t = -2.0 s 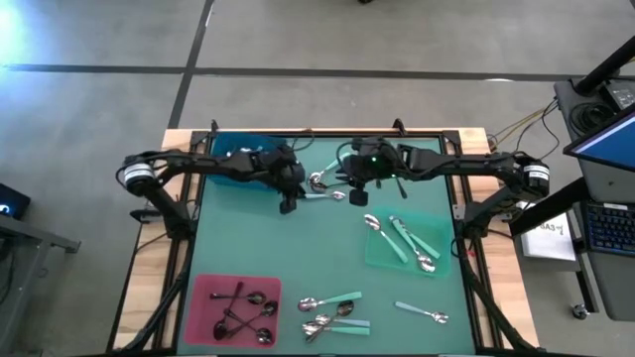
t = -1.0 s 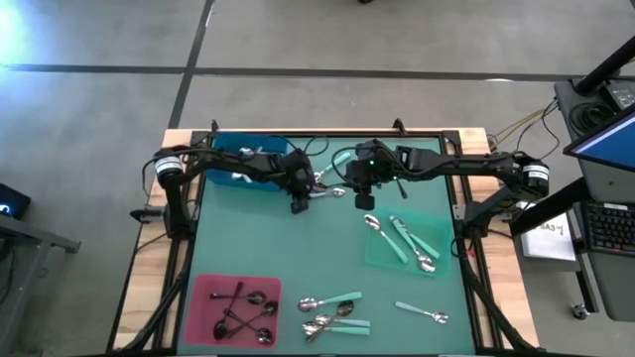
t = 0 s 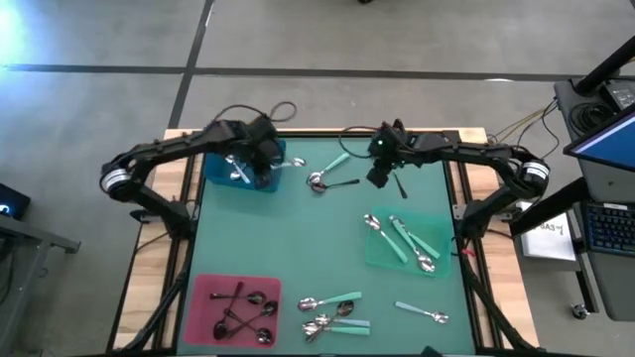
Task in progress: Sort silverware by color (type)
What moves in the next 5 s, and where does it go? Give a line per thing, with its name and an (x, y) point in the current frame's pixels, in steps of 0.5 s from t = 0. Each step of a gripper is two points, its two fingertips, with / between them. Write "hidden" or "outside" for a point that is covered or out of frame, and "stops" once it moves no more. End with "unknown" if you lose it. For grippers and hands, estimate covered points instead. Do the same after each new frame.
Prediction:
small spoon with light blue handle: (281, 165) (269, 165) (257, 165) (252, 166) (252, 166) (252, 166) hidden hidden hidden hidden hidden
black spoon: (395, 176) (395, 176) (395, 176) (383, 171) (364, 163) (344, 155) (335, 152) (333, 153) (333, 154) (334, 155) (334, 176)
robot's left gripper: (269, 167)/(270, 170) (242, 159)/(245, 163) (245, 155)/(249, 162) (246, 155)/(250, 161) (274, 163)/(276, 168) (315, 154)/(316, 161) (338, 155)/(339, 163) (344, 159)/(344, 167) (344, 161)/(344, 163) (344, 163)/(344, 164) (339, 175)/(339, 176)
robot's right gripper: (376, 163)/(379, 159) (383, 172)/(386, 168) (390, 179)/(395, 176) (395, 182)/(399, 180) (392, 165)/(392, 165) (349, 145)/(350, 145) (334, 153)/(334, 153) (334, 155)/(334, 155) (334, 156)/(334, 156) (335, 158)/(335, 156) (352, 157)/(354, 150)

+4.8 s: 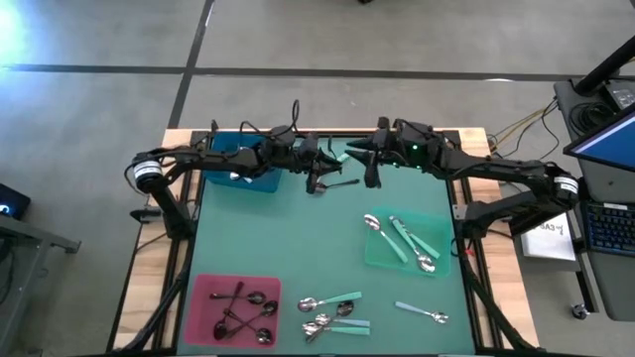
black spoon: (334, 156) (333, 206) (289, 252) (257, 278) (253, 287) stops
black spoon: (376, 167) (376, 167) (376, 167) (376, 167) (376, 167) (376, 167) (376, 167) (374, 165) (371, 160) (368, 152) (358, 155)
robot's left gripper: (342, 166)/(342, 167) (336, 218)/(336, 219) (296, 273)/(295, 274) (226, 299)/(227, 300) (235, 293)/(238, 301) (291, 250)/(292, 259) (304, 213)/(305, 222) (303, 195)/(304, 203) (300, 193)/(302, 202) (306, 194)/(308, 202) (324, 191)/(326, 200)
robot's right gripper: (344, 151)/(346, 146) (358, 168)/(360, 163) (353, 192)/(355, 188) (353, 211)/(353, 208) (359, 214)/(360, 211) (365, 199)/(367, 196) (377, 172)/(380, 171) (371, 160)/(374, 158) (371, 158)/(371, 158) (368, 150)/(368, 150) (353, 155)/(353, 155)

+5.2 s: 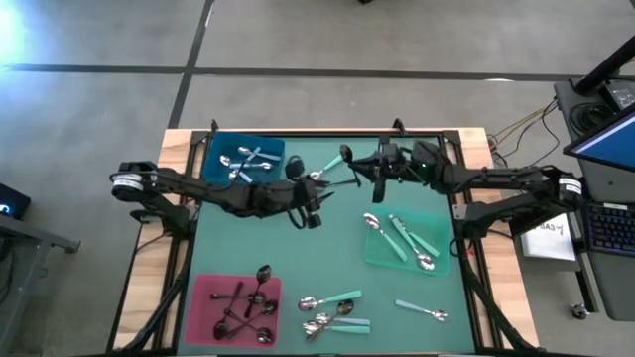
black spoon: (350, 164) (344, 177) (339, 181) (333, 186) (333, 184) (300, 224) (257, 279) (248, 305) (249, 314) stops
robot's left gripper: (330, 183)/(333, 191) (335, 179)/(338, 188) (340, 184)/(342, 193) (340, 188)/(341, 191) (339, 190)/(339, 190) (300, 232)/(300, 232) (244, 297)/(244, 297) (239, 309)/(239, 310) (248, 307)/(248, 310) (252, 303)/(253, 307) (261, 285)/(261, 287)
robot's right gripper: (348, 163)/(348, 163) (342, 176)/(342, 176) (337, 183)/(337, 183) (330, 187)/(330, 186) (332, 192)/(332, 188) (352, 197)/(352, 189) (346, 188)/(348, 181) (343, 190)/(345, 184) (335, 183)/(335, 177) (332, 186)/(332, 181) (333, 178)/(333, 177)

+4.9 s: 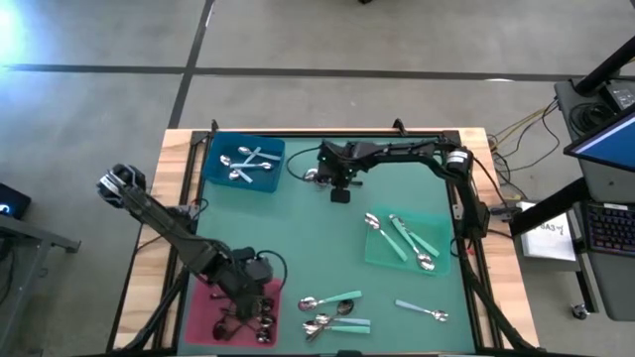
black spoon: (337, 182) (311, 184) (288, 204) (285, 209) (284, 217) (284, 222) (283, 222) (272, 244) (249, 297) (241, 317) (240, 320)
robot's left gripper: (263, 291)/(263, 294) (275, 244)/(276, 246) (270, 210)/(272, 212) (275, 211)/(281, 217) (283, 214)/(290, 221) (286, 211)/(293, 218) (291, 214)/(292, 214) (293, 226)/(293, 226) (250, 293)/(250, 293) (229, 305)/(229, 305) (229, 304)/(230, 307)
robot's right gripper: (334, 181)/(334, 181) (308, 187)/(308, 187) (289, 206)/(289, 206) (287, 210)/(287, 209) (286, 217)/(286, 217) (286, 221)/(286, 221) (286, 222)/(286, 221) (311, 219)/(309, 212) (315, 202)/(314, 196) (313, 177)/(313, 171) (316, 174)/(315, 168)

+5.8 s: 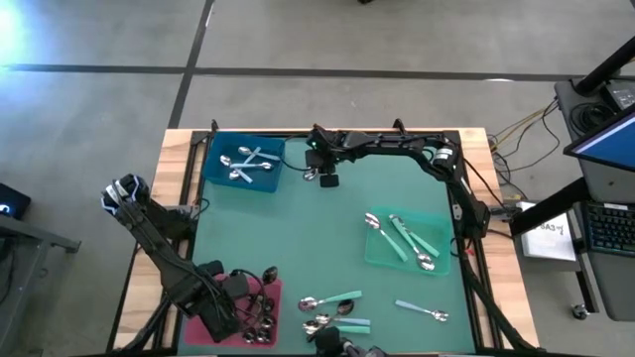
spoon with mint green handle: (325, 166) (323, 165) (321, 165) (319, 165) (318, 164) (315, 164) (317, 162) (329, 157) (348, 168) (388, 206) (410, 233)
robot's left gripper: (229, 300)/(231, 307) (232, 298)/(233, 305) (232, 298)/(233, 305) (232, 298)/(233, 305) (232, 298)/(234, 305) (233, 297)/(235, 304) (235, 296)/(237, 303) (241, 290)/(243, 297) (254, 279)/(255, 286) (265, 268)/(266, 275) (278, 277)/(278, 284)
robot's right gripper: (319, 165)/(319, 160) (315, 166)/(315, 160) (317, 169)/(316, 163) (317, 171)/(316, 166) (310, 165)/(310, 159) (309, 165)/(308, 160) (304, 162)/(303, 159) (315, 162)/(315, 162) (335, 164)/(335, 164) (372, 200)/(372, 200) (391, 224)/(391, 223)

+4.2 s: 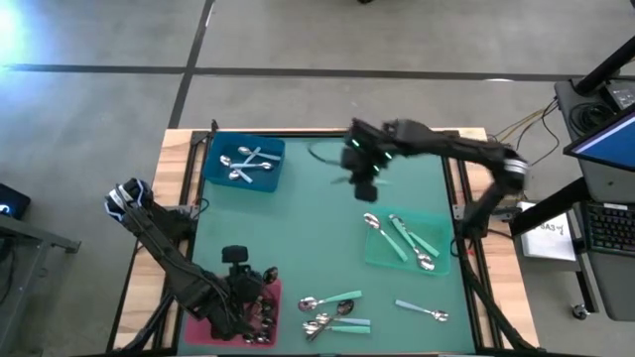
spoon with mint green handle: (360, 181) (397, 217) (412, 238) (419, 249) (419, 253) (414, 252) stops
spoon with mint green handle: (328, 300) (328, 300) (328, 300) (328, 300) (328, 300) (328, 300) (327, 296) (321, 277) (319, 272) (314, 273) (319, 276)
robot's left gripper: (259, 275)/(259, 282) (272, 271)/(272, 278) (277, 281)/(277, 288) (281, 285)/(282, 292) (305, 297)/(306, 305) (316, 307)/(316, 314) (322, 301)/(323, 308) (321, 295)/(322, 301) (314, 270)/(315, 276) stops
robot's right gripper: (350, 182)/(350, 182) (376, 211)/(376, 211) (404, 233)/(404, 233) (415, 256)/(416, 253) (395, 265)/(396, 259) (385, 279)/(386, 272) (387, 294)/(386, 287) stops

